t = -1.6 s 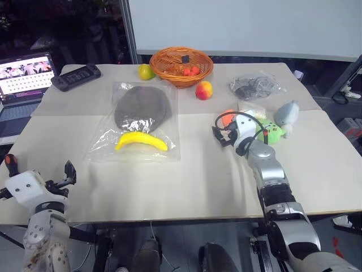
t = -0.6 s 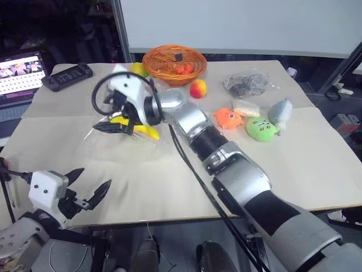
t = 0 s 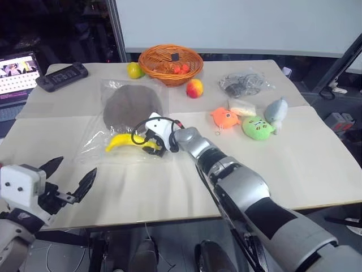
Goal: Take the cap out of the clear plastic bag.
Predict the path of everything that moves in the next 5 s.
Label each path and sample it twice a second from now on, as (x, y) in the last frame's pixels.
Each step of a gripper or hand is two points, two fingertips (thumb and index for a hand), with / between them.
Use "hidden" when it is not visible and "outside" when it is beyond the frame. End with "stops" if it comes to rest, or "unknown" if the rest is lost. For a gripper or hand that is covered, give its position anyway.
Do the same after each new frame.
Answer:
yellow banana: (133, 141) (162, 109) (192, 77) (238, 82) (252, 100) (260, 102) stops
clear plastic bag: (129, 122) (130, 122) (132, 122) (132, 122) (132, 122) (133, 121) (134, 119) (134, 116) (144, 126) (141, 144) (139, 146)
brown cap: (135, 107) (135, 107) (135, 107) (135, 107) (135, 107) (135, 107) (135, 107) (135, 107) (145, 119) (143, 129) (141, 129)
left gripper: (63, 156)/(97, 167) (70, 155)/(102, 166) (76, 154)/(107, 165) (82, 153)/(112, 163) (77, 151)/(106, 164) (78, 141)/(102, 158) (100, 134)/(113, 148) (109, 135)/(111, 139) (117, 145)/(119, 151) (116, 170)/(120, 180) (117, 167)/(128, 190)
right gripper: (143, 148)/(147, 137) (168, 119)/(173, 108) (193, 90)/(200, 80) (229, 93)/(238, 85) (223, 103)/(238, 93) (193, 105)/(210, 92) (176, 129)/(187, 116) (169, 151)/(180, 137) (171, 152)/(183, 138) (173, 151)/(184, 138) (176, 148)/(189, 135)
human hand: outside outside outside (31, 43)/(86, 13) (3, 73)/(52, 40) outside outside outside outside outside outside

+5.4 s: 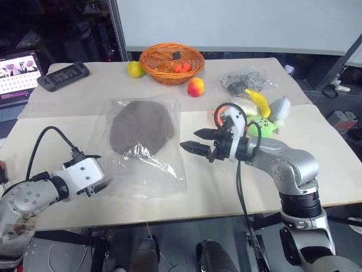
clear plastic bag: (140, 148) (141, 142) (156, 131) (160, 124) (158, 122) (161, 120) stops
brown cap: (141, 129) (145, 125) (157, 115) (163, 111) (159, 111) (158, 111) (157, 111) (157, 112) (157, 113) (154, 112) (152, 113)
left gripper: (102, 156)/(112, 180) (114, 141)/(116, 144) (137, 131)/(139, 134) (148, 129)/(150, 132) (141, 123)/(144, 126) (144, 113)/(147, 116) (140, 116)/(142, 118) (152, 135)/(154, 138) (153, 135)/(156, 138) (154, 132)/(156, 135) (152, 129)/(154, 131)
right gripper: (180, 144)/(193, 133) (179, 144)/(192, 132) (145, 150)/(151, 132) (148, 157)/(163, 137) (159, 144)/(176, 129) (156, 120)/(170, 117) (153, 116)/(162, 116) (155, 121)/(169, 117) (159, 117)/(179, 110) (154, 113)/(174, 107) (146, 112)/(167, 105)

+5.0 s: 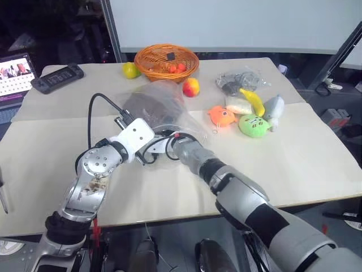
clear plastic bag: (161, 121) (163, 121) (161, 121) (153, 125) (157, 127) (170, 136) (182, 142) (174, 140) (166, 138) (171, 134) (169, 139)
brown cap: (152, 113) (154, 113) (152, 113) (140, 126) (151, 133) (168, 140) (177, 148) (167, 144) (161, 142) (168, 143) (164, 146)
left gripper: (152, 129)/(154, 131) (154, 130)/(156, 133) (153, 129)/(156, 131) (156, 137)/(158, 139) (157, 137)/(160, 139) (158, 137)/(160, 140) (156, 137)/(158, 140) (149, 135)/(152, 138) (141, 131)/(144, 134) (150, 139)/(152, 142) (153, 142)/(155, 145)
right gripper: (146, 112)/(167, 105) (151, 113)/(166, 107) (154, 111)/(158, 109) (153, 130)/(156, 128) (170, 139)/(172, 136) (190, 143)/(192, 140) (197, 160)/(199, 157) (184, 148)/(186, 145) (173, 142)/(176, 139) (180, 160)/(180, 156) (175, 166)/(175, 163)

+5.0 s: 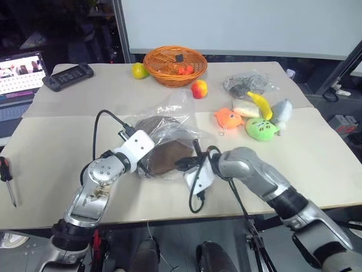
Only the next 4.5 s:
clear plastic bag: (169, 139) (181, 147) (180, 145) (177, 140) (178, 146) (160, 129) (130, 118) (113, 120) stops
brown cap: (164, 146) (180, 160) (183, 148) (179, 141) (173, 125) (202, 66) (216, 74) (210, 110) (206, 113) (206, 113)
left gripper: (153, 142)/(155, 145) (153, 143)/(155, 146) (150, 139)/(153, 142) (149, 140)/(152, 143) (148, 139)/(150, 142) (131, 127)/(133, 130) (105, 116)/(107, 120) (102, 132)/(107, 143) (105, 130)/(120, 148) (115, 130)/(137, 149)
right gripper: (175, 166)/(175, 163) (199, 170)/(199, 166) (202, 135)/(205, 131) (192, 140)/(195, 137) (201, 112)/(203, 108) (234, 59)/(237, 54) (236, 76)/(239, 71) (208, 126)/(213, 122) (200, 132)/(210, 123) (193, 134)/(207, 118)

